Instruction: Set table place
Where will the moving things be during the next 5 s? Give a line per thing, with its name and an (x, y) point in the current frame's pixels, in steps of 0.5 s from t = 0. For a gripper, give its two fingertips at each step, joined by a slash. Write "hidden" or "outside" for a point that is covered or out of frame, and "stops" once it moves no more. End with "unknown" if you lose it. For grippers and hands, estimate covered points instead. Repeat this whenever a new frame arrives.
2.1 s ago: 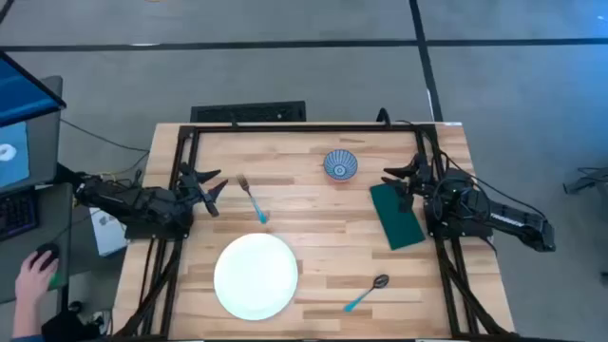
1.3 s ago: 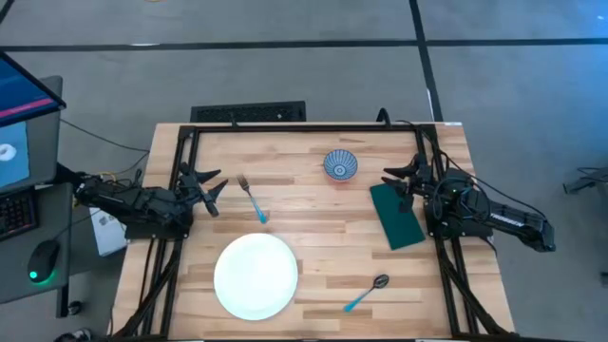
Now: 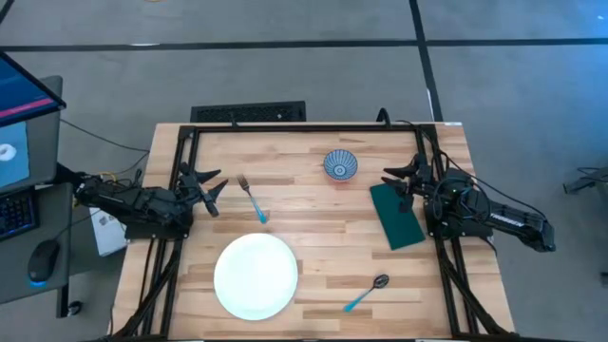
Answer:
white plate: (256, 276) (256, 276) (256, 276) (256, 276) (255, 276) (255, 276) (253, 278) (251, 281) (267, 271) (287, 257) (303, 246)
robot's left gripper: (222, 171)/(228, 180) (222, 171)/(228, 180) (230, 182)/(233, 192) (235, 204)/(235, 214) (236, 226)/(236, 235) (231, 239)/(233, 249) (235, 242)/(235, 245) (242, 241)/(242, 241) (272, 217)/(272, 217) (293, 201)/(293, 201) (298, 209)/(298, 209)

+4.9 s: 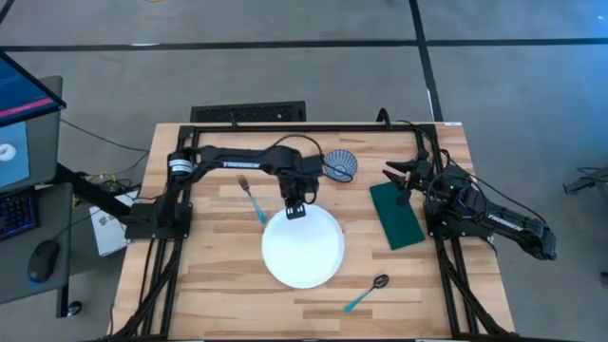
robot's left gripper: (297, 208)/(297, 208) (298, 206)/(298, 206) (299, 208)/(299, 208) (298, 207)/(299, 208) (298, 206)/(299, 209) (295, 204)/(297, 208) (297, 190)/(298, 194) (282, 151)/(284, 157) (259, 163)/(260, 168) (259, 169)/(261, 174) (261, 178)/(262, 183)
robot's right gripper: (383, 171)/(386, 163) (381, 172)/(385, 164) (379, 174)/(383, 167) (378, 175)/(382, 167) (378, 175)/(382, 167) (378, 175)/(382, 167) (378, 175)/(382, 167) (379, 171)/(383, 164) (377, 158)/(382, 152) (358, 152)/(364, 147) (352, 156)/(359, 153)

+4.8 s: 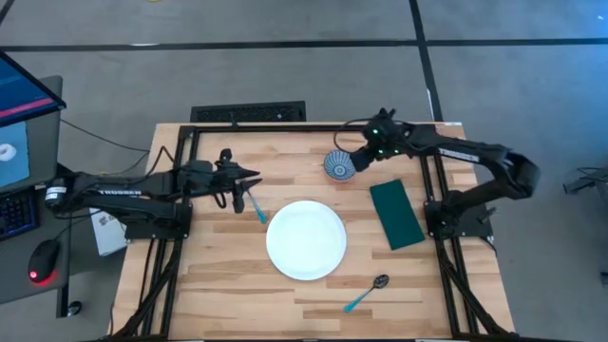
blue patterned bowl: (340, 164) (340, 164) (340, 164) (340, 164) (341, 165) (335, 164) (324, 161) (314, 198) (306, 229) (305, 235) (305, 235)
robot's left gripper: (261, 174)/(262, 179) (260, 178)/(262, 184) (254, 176)/(255, 182) (253, 177)/(254, 182) (253, 177)/(254, 182) (253, 179)/(254, 184) (253, 179)/(254, 185) (253, 180)/(254, 185) (252, 183)/(254, 188) stops
robot's right gripper: (356, 156)/(362, 152) (349, 156)/(356, 153) (348, 160)/(355, 156) (347, 159)/(353, 156) (349, 158)/(352, 157) (349, 156)/(350, 155) (330, 153)/(331, 152) (314, 193)/(315, 191) (308, 213)/(309, 211) (305, 220)/(305, 218) (308, 220)/(309, 218)

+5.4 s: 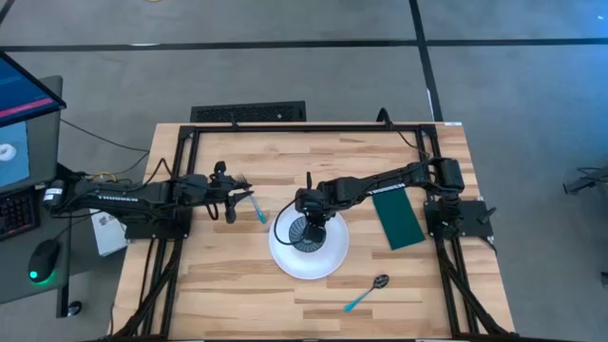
robot's left gripper: (253, 186)/(254, 191) (253, 186)/(254, 191) (253, 186)/(254, 191) (253, 186)/(254, 191) (252, 186)/(254, 191) (246, 178)/(248, 182) (235, 165)/(238, 168) (237, 166)/(240, 169) (238, 173)/(241, 175) (239, 175)/(242, 178) (242, 179)/(244, 182)
robot's right gripper: (311, 220)/(312, 217) (311, 220)/(312, 217) (311, 222)/(312, 217) (311, 219)/(314, 206) (323, 178)/(330, 164) (350, 169)/(358, 156) (362, 171)/(370, 158) stops

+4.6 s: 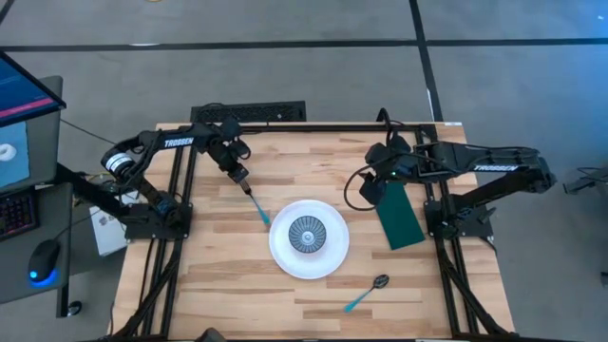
fork with teal handle: (255, 200) (256, 208) (257, 215) (258, 217) (260, 221) (261, 222) (262, 224) (265, 217) (268, 205) (272, 194) (282, 185)
robot's left gripper: (239, 175)/(242, 178) (242, 181)/(244, 184) (244, 186)/(246, 188) (244, 189)/(246, 192) (249, 195)/(250, 198) (252, 195)/(254, 198) (253, 196)/(255, 199) (255, 198)/(256, 200) (260, 198)/(260, 198) (257, 176)/(257, 177) (278, 154)/(278, 154)
robot's right gripper: (360, 175)/(368, 162) (360, 174)/(368, 162) (360, 174)/(368, 162) (360, 174)/(368, 162) (360, 174)/(368, 162) (360, 174)/(368, 162) (360, 174)/(368, 162) (360, 174)/(368, 162) (356, 176)/(365, 165) (338, 181)/(346, 169) (313, 172)/(320, 160)

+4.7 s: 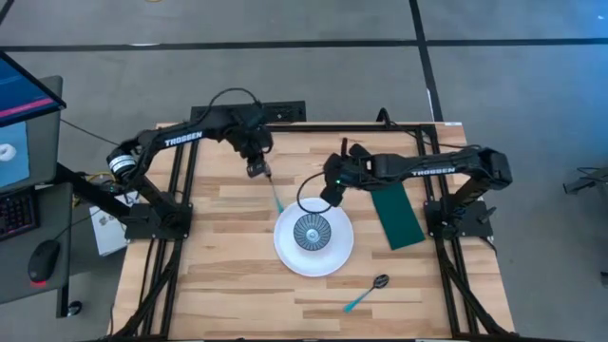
fork with teal handle: (274, 189) (288, 183) (302, 177) (308, 175) (315, 170) (319, 168) (323, 170) (338, 182) (359, 199) (363, 218) (364, 229)
robot's left gripper: (264, 164)/(264, 164) (282, 150)/(282, 150) (291, 150)/(291, 150) (297, 148)/(297, 148) (300, 145)/(300, 145) (300, 143)/(299, 144) (299, 142)/(299, 144) (287, 136)/(288, 145) (279, 148)/(280, 156) (279, 152)/(280, 160) (280, 153)/(281, 161)
robot's right gripper: (328, 178)/(336, 166) (310, 166)/(317, 154) (305, 168)/(310, 156) (304, 170)/(310, 159) (308, 169)/(310, 164) (311, 169)/(312, 168) (314, 170)/(314, 169) (340, 182)/(340, 181) (353, 199)/(354, 199) (358, 219)/(359, 219) (360, 230)/(361, 230)

